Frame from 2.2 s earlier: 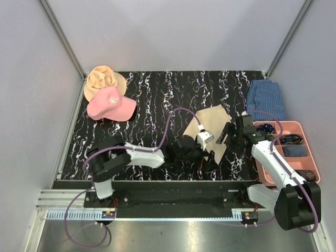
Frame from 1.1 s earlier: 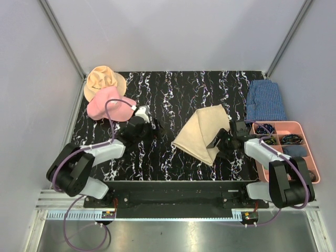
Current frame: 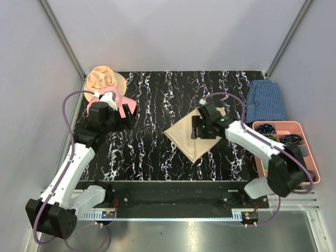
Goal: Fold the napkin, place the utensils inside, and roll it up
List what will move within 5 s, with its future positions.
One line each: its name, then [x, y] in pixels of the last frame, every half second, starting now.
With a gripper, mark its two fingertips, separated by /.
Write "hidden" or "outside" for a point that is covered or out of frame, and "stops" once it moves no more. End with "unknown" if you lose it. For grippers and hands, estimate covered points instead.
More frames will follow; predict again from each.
beige cloth napkin: [198, 131] [198, 131] [198, 131] [198, 131] [195, 134] [189, 140] [185, 144] stops
robot's left gripper: [119, 122]/[135, 120] [118, 127]/[134, 124] [118, 129]/[133, 126] [117, 128]/[132, 125] [117, 129]/[131, 125] [116, 128]/[130, 124] [124, 152]/[136, 144] [133, 150]/[144, 143] [139, 149]/[151, 143] [150, 147]/[156, 144] [155, 150]/[156, 149]
robot's right gripper: [192, 137]/[203, 137] [174, 149]/[181, 144] [176, 149]/[181, 144] [177, 149]/[180, 146] [180, 148]/[180, 148] [172, 155]/[172, 155] [164, 162]/[164, 162] [168, 159]/[168, 159] [172, 162]/[172, 162] [172, 162]/[172, 162] [172, 162]/[174, 160]

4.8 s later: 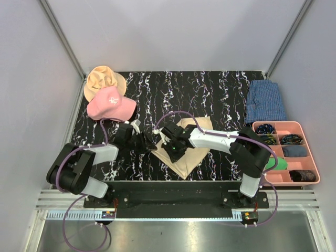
robot's left gripper: [153, 149]/[157, 148] [157, 148]/[157, 148] [158, 145]/[158, 145] [156, 145]/[156, 145] [155, 144]/[155, 144] [150, 145]/[156, 141] [133, 143]/[145, 138] [134, 146]/[146, 142] [142, 146]/[151, 144] [155, 147]/[162, 145] [163, 144]/[168, 142]
robot's right gripper: [173, 161]/[173, 161] [162, 159]/[172, 151] [158, 158]/[168, 150] [163, 159]/[172, 152] [167, 162]/[171, 158] [167, 163]/[167, 163] [163, 164]/[163, 164] [164, 157]/[164, 157] [169, 157]/[169, 157] stops

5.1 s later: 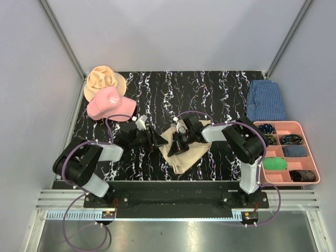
robot's right gripper: [169, 156]/[169, 156] [169, 155]/[170, 155] [173, 153]/[181, 151] [173, 163]/[183, 156] [171, 167]/[181, 158] [179, 166]/[180, 165] [180, 166]/[180, 166] [177, 169]/[177, 169] [175, 167]/[182, 164] [165, 158]/[170, 156] [165, 156]/[167, 155]

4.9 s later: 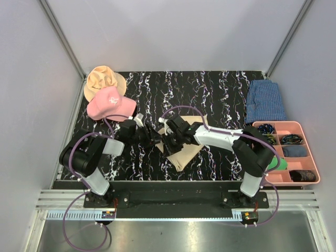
beige cloth napkin: [183, 139] [181, 138] [178, 137] [176, 136] [176, 136] [176, 136] [176, 136] [176, 136] [176, 136] [175, 141] [173, 148]
robot's left gripper: [159, 141]/[164, 138] [159, 141]/[165, 136] [151, 138]/[161, 135] [144, 137]/[156, 135] [140, 138]/[151, 136] [146, 134]/[152, 134] [151, 137]/[151, 137] [151, 139]/[151, 139] [150, 141]/[150, 141] [150, 141]/[150, 141] [138, 138]/[148, 135]
robot's right gripper: [164, 156]/[166, 155] [167, 157]/[168, 156] [166, 156]/[167, 155] [165, 155]/[166, 155] [165, 155]/[166, 155] [165, 155]/[166, 155] [165, 156]/[167, 155] [162, 152]/[170, 146] [159, 154]/[165, 146] [160, 153]/[163, 149] [157, 164]/[158, 163]

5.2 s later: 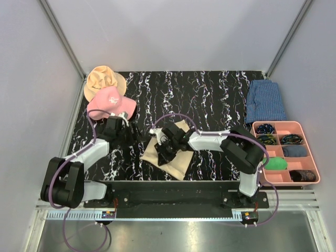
beige cloth napkin: [172, 152] [172, 152] [172, 151] [173, 150] [173, 150] [173, 147] [173, 145] [174, 144] [174, 144] [171, 149] [170, 151]
robot's left gripper: [134, 143]/[145, 140] [137, 149]/[147, 146] [141, 150]/[149, 147] [143, 150]/[150, 148] [147, 151]/[150, 150] [149, 148]/[149, 148] [150, 148]/[150, 148] [150, 148]/[150, 148] [150, 148]/[150, 148] [139, 143]/[150, 139] [135, 149]/[146, 146]
robot's right gripper: [159, 164]/[160, 164] [160, 164]/[161, 164] [161, 163]/[161, 163] [163, 161]/[163, 161] [163, 161]/[163, 161] [161, 154]/[166, 154] [164, 161]/[171, 153] [166, 163]/[170, 157] [166, 163]/[170, 157] [164, 165]/[164, 165] [165, 167]/[165, 166]

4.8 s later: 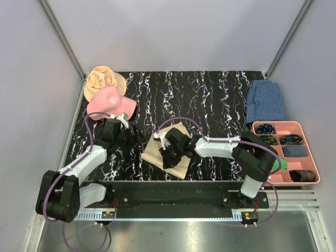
robot's left gripper: [136, 144]/[147, 140] [137, 149]/[148, 146] [144, 149]/[150, 147] [147, 150]/[147, 150] [147, 149]/[147, 149] [148, 147]/[148, 147] [148, 146]/[148, 146] [147, 146]/[148, 146] [134, 142]/[145, 139] [134, 151]/[144, 148] [137, 151]/[146, 148]
robot's right gripper: [165, 167]/[165, 167] [165, 166]/[165, 166] [165, 165]/[165, 165] [165, 162]/[167, 162] [165, 149]/[172, 145] [159, 164]/[165, 155] [160, 166]/[165, 158] [161, 160]/[164, 156] [160, 164]/[161, 164] stops

